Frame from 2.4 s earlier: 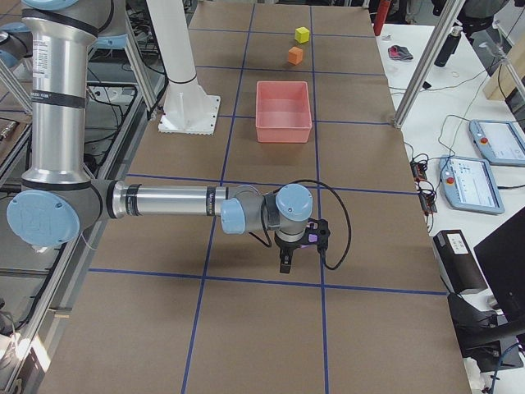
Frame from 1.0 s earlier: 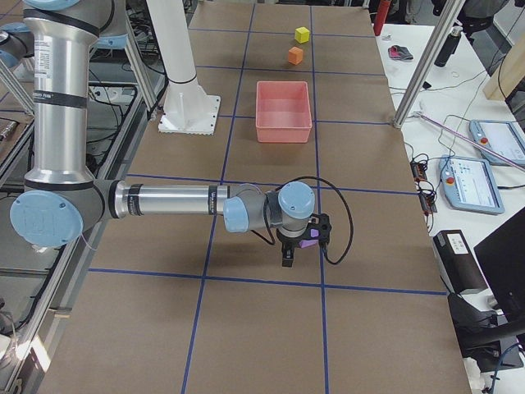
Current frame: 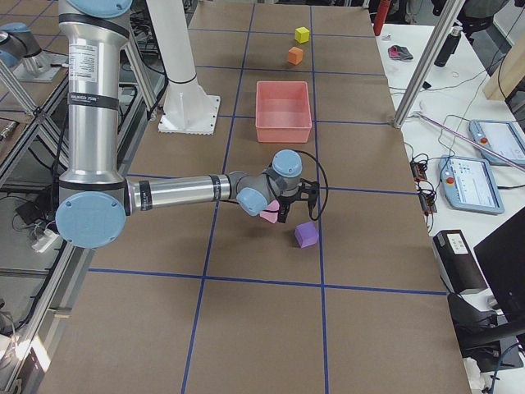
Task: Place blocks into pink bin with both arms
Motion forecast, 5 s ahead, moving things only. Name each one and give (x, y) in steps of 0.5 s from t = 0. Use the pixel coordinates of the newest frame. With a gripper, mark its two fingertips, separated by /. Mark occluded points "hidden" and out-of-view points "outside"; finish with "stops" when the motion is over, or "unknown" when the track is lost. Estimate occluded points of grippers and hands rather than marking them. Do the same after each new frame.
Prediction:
pink block: (272, 211) (272, 211) (273, 209) (283, 189) (294, 153) (286, 128) (278, 106) (273, 113) (267, 120) stops
robot's left gripper: outside/(287, 0) outside/(287, 0) outside/(288, 6) (293, 19)/(292, 26) (296, 35)/(296, 42) (299, 43)/(294, 50) (300, 43)/(293, 50) (300, 45)/(293, 52) (300, 48)/(292, 55) (298, 50)/(291, 57) (294, 51)/(291, 55)
robot's right gripper: (287, 195)/(282, 216) (278, 197)/(271, 217) (274, 197)/(267, 216) (279, 190)/(274, 203) (303, 139)/(298, 150) (299, 104)/(294, 113) (279, 99)/(274, 107) (274, 104)/(269, 112) (277, 102)/(270, 115) (297, 106)/(288, 122) (305, 155)/(299, 173)

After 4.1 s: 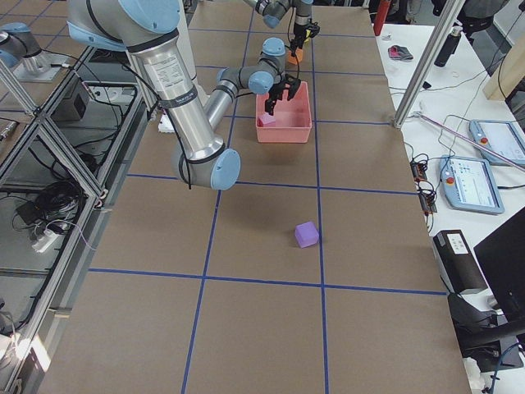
purple block: (307, 235) (307, 235) (307, 235) (307, 235) (307, 235) (308, 231) (311, 216) (315, 201) (314, 171) (308, 121) (300, 110)
orange block: (295, 56) (296, 52) (296, 48) (296, 48) (295, 64) (293, 78) (288, 90) (284, 101) (281, 107) stops
robot's left gripper: (299, 48)/(292, 55) (297, 51)/(290, 57) (294, 50)/(291, 54) (297, 41)/(297, 45) (297, 56)/(299, 61) (292, 73)/(293, 79) (284, 82)/(285, 88) (280, 89)/(281, 96) (282, 75)/(283, 84) (288, 44)/(287, 52) (299, 19)/(295, 26)
robot's right gripper: (278, 101)/(270, 114) (300, 111)/(291, 128) (305, 162)/(300, 181) (304, 197)/(306, 216) (302, 216)/(309, 237) (303, 222)/(310, 243) (302, 222)/(309, 242) (303, 219)/(308, 233) (315, 159)/(316, 171) (308, 109)/(305, 120) (295, 97)/(293, 107)

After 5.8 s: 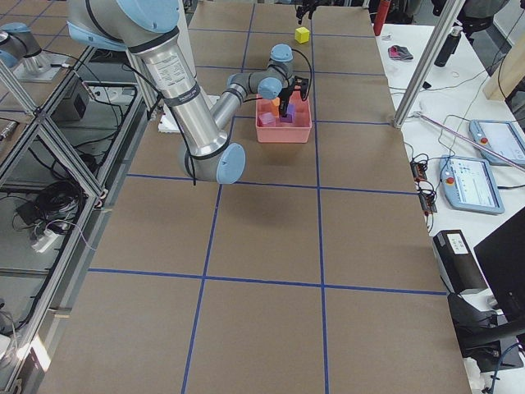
yellow block: (302, 34) (302, 34) (302, 34) (302, 34) (302, 34) (302, 34) (302, 36) (299, 46) (297, 57) (293, 68) (283, 80)
robot's left gripper: (309, 17)/(299, 22) (309, 21)/(299, 25) (309, 22)/(300, 26) (309, 25)/(300, 29) (308, 27)/(299, 31) (306, 29)/(297, 33) (305, 31)/(297, 35) (307, 32)/(302, 35) (304, 43)/(302, 45) (292, 67)/(292, 70) (279, 81)/(279, 85)
robot's right gripper: (286, 106)/(284, 116) (286, 104)/(283, 117) (292, 99)/(288, 115) (299, 101)/(295, 117) (301, 100)/(297, 117) (303, 105)/(299, 122) (305, 121)/(302, 139) (309, 143)/(308, 162) (307, 166)/(308, 186) (307, 174)/(309, 194) (307, 173)/(309, 193)

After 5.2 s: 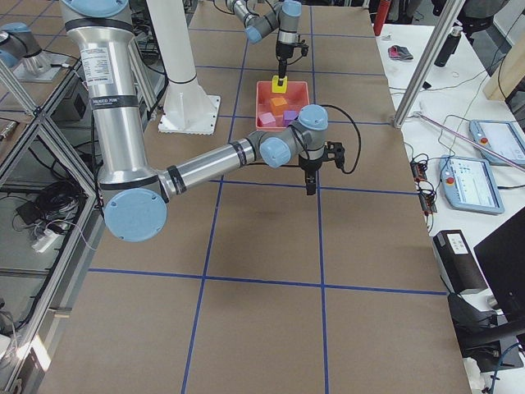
yellow block: (280, 85) (272, 87) (270, 90) (268, 94) stops
robot's left gripper: (275, 84)/(275, 88) (272, 84)/(272, 88) (270, 78)/(270, 84) (272, 64)/(271, 68) (290, 42)/(288, 47) (297, 12)/(292, 19) outside/(295, 4) outside/(297, 3) stops
robot's right gripper: (308, 173)/(310, 193) (308, 173)/(309, 194) (308, 174)/(309, 194) (308, 175)/(310, 195) (317, 189)/(319, 212) (315, 215)/(318, 241) (314, 219)/(317, 245) (315, 222)/(319, 248) (312, 228)/(316, 253) (311, 228)/(314, 253) (308, 229)/(312, 254)

